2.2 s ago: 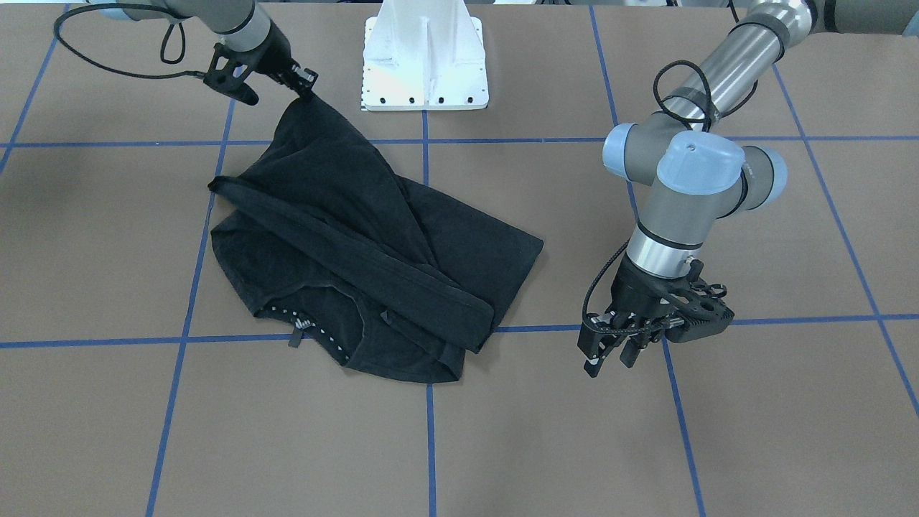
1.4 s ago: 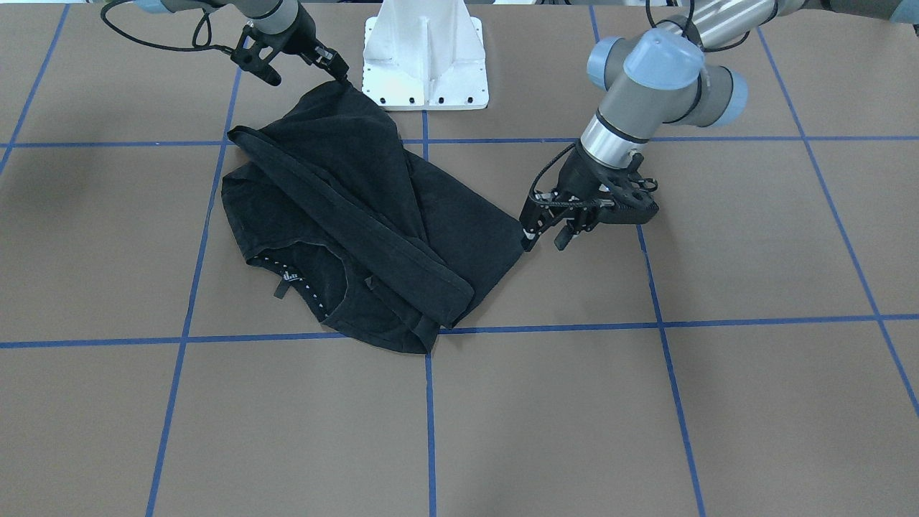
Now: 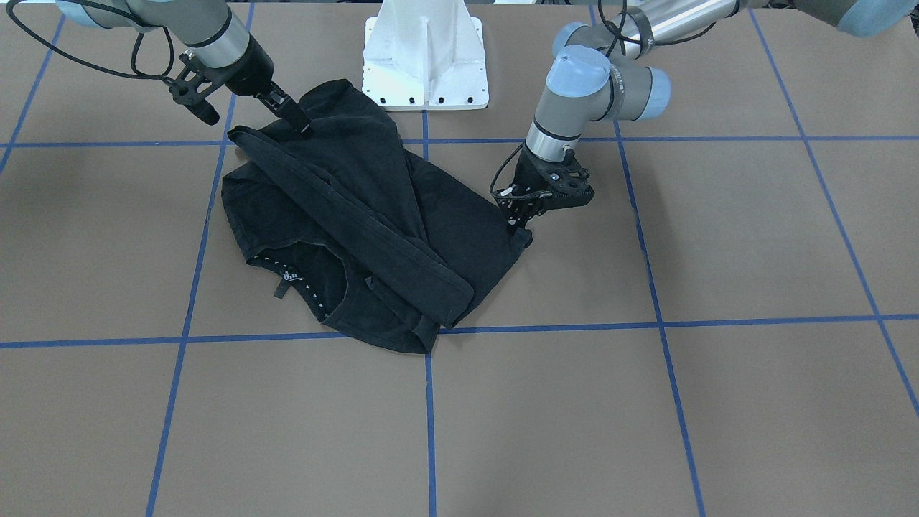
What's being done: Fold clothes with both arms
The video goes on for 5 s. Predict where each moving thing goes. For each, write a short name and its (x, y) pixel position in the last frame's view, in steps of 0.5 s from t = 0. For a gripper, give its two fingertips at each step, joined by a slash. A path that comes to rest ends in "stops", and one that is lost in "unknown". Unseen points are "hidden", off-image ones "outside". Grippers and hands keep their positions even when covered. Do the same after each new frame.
black T-shirt: (363, 227) (394, 253) (415, 293) (422, 316) stops
robot's left gripper: (517, 231)/(509, 232) (536, 263)/(535, 263) (532, 386)/(531, 386) (535, 459)/(517, 460) (565, 390)/(524, 388) (606, 311)/(568, 306) (625, 289)/(588, 284) (632, 287)/(597, 283) stops
robot's right gripper: (309, 136)/(280, 112) (307, 139)/(277, 114) (297, 144)/(268, 118) (289, 152)/(262, 126) (312, 197)/(279, 176) (356, 265)/(311, 245) (405, 229)/(358, 224) (420, 172)/(386, 177) (424, 157)/(397, 165) (419, 157)/(400, 164) (407, 163)/(407, 163)

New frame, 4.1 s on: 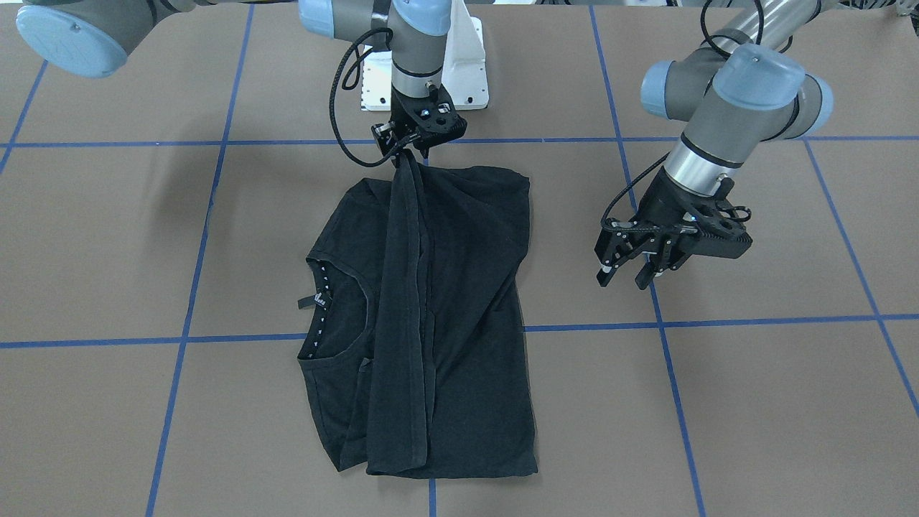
black T-shirt: (422, 316) (422, 315) (422, 314) (419, 309) (404, 290) (398, 283) stops
robot's left gripper: (637, 286)/(601, 283) (638, 287)/(603, 284) (637, 286)/(602, 283) (633, 279)/(596, 275) (628, 273)/(592, 269) (627, 273)/(591, 269) (627, 274)/(590, 270) (627, 275)/(591, 271) (627, 275)/(591, 272) (626, 275)/(590, 271) (637, 265)/(601, 261)
robot's right gripper: (423, 157)/(397, 166) (418, 158)/(401, 164) (406, 162)/(406, 162) (363, 144)/(362, 145) (309, 124)/(308, 124) (319, 125)/(292, 126) (353, 183)/(300, 186) (398, 275)/(344, 281) (425, 349)/(372, 354) (408, 393)/(379, 398) (413, 396)/(385, 401)

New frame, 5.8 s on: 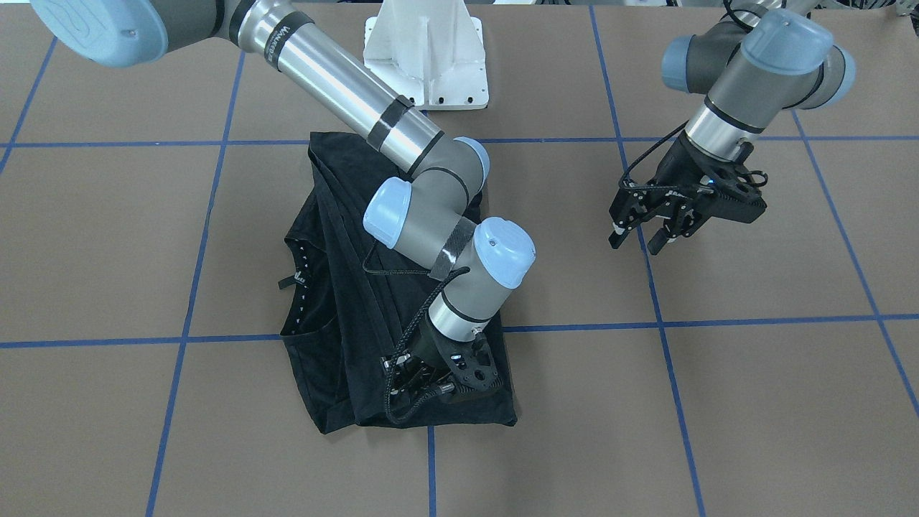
robot's right gripper: (411, 396)/(388, 400) (395, 402)/(394, 403) (388, 411)/(387, 411) (323, 412)/(322, 413) (294, 424)/(287, 426) (316, 406)/(268, 422) (339, 314)/(280, 329) (347, 210)/(300, 222) (346, 181)/(309, 191) (337, 170)/(309, 179) (333, 166)/(312, 173)

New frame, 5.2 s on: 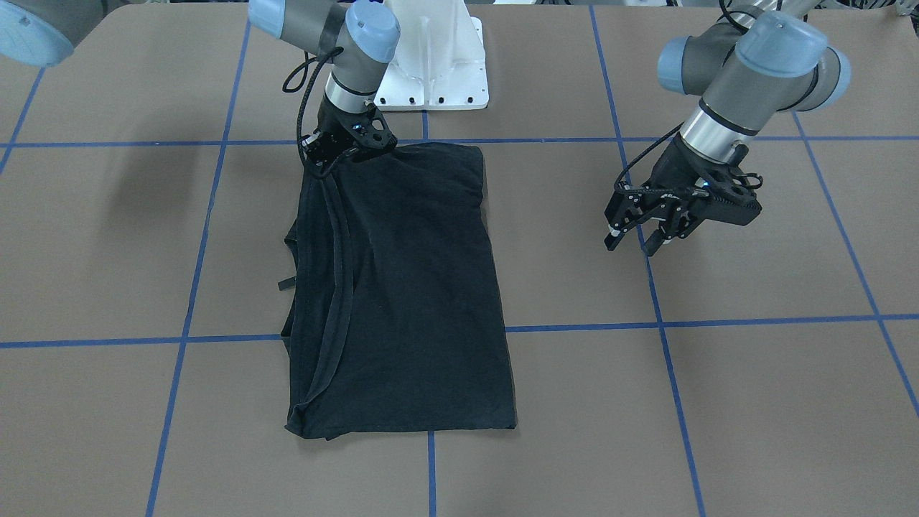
black T-shirt: (396, 290) (396, 290) (386, 282) (378, 276) stops
robot's left gripper: (644, 253)/(609, 248) (644, 253)/(608, 247) (642, 251)/(607, 246) (642, 251)/(607, 246) (640, 247)/(604, 241) (634, 240)/(598, 232) stops
robot's right gripper: (328, 168)/(319, 171) (310, 169)/(310, 169) (278, 147)/(278, 147) (285, 147)/(266, 148) (318, 145)/(269, 136) (322, 159)/(283, 135) (310, 170)/(291, 143) (309, 171)/(296, 144) (315, 168)/(300, 138) (316, 166)/(304, 138) (317, 172)/(307, 144)

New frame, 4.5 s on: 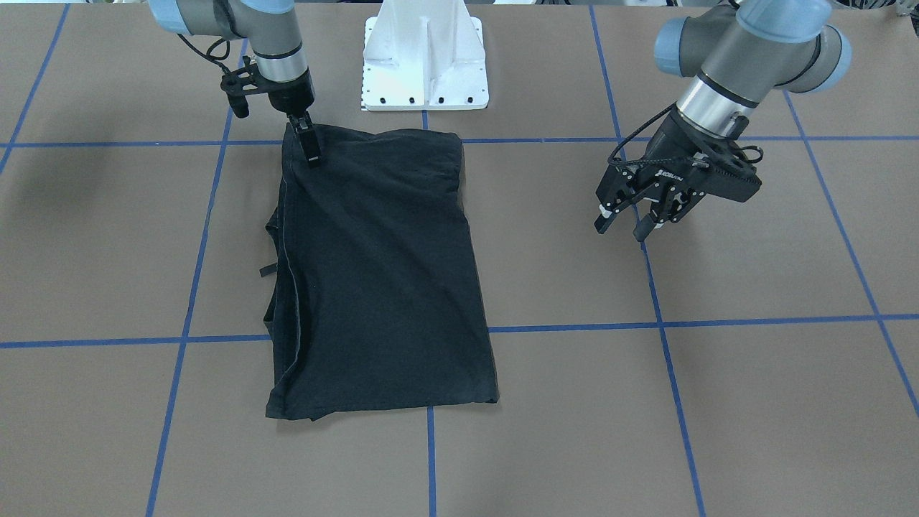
robot's left gripper: (635, 239)/(599, 231) (634, 238)/(598, 230) (635, 236)/(599, 228) (636, 235)/(600, 227) (634, 234)/(598, 227) (590, 224)/(558, 221) (512, 180)/(487, 182) (480, 143)/(458, 149) (476, 142)/(454, 149) (468, 144)/(447, 151) (464, 145)/(448, 150)
robot's right gripper: (316, 167)/(304, 138) (317, 172)/(307, 144) (317, 173)/(308, 149) (315, 168)/(312, 159) (314, 159)/(314, 158) stops

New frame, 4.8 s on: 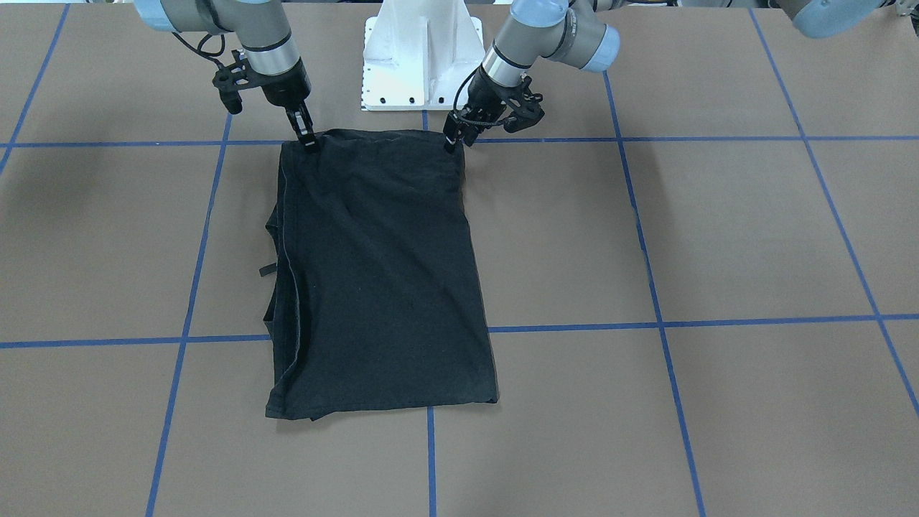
black T-shirt: (378, 276) (378, 273) (378, 270) (378, 261) (378, 246) (381, 270) (385, 300) (389, 326) stops
robot's left gripper: (466, 145)/(447, 151) (459, 146)/(450, 149) (447, 131)/(447, 131) (440, 95)/(439, 95) (441, 100)/(441, 100) (461, 199)/(461, 199) (493, 312)/(492, 313) (538, 370)/(508, 388) (554, 344)/(507, 356) (649, 298)/(591, 288) (808, 268)/(742, 247)
robot's right gripper: (314, 152)/(314, 152) (314, 152)/(313, 151) (314, 151)/(313, 150) (306, 135)/(306, 135) (288, 138)/(288, 137) (303, 231)/(303, 229) (310, 344)/(310, 341) (326, 431)/(311, 383) (301, 428)/(275, 376) (165, 404)/(120, 373) outside

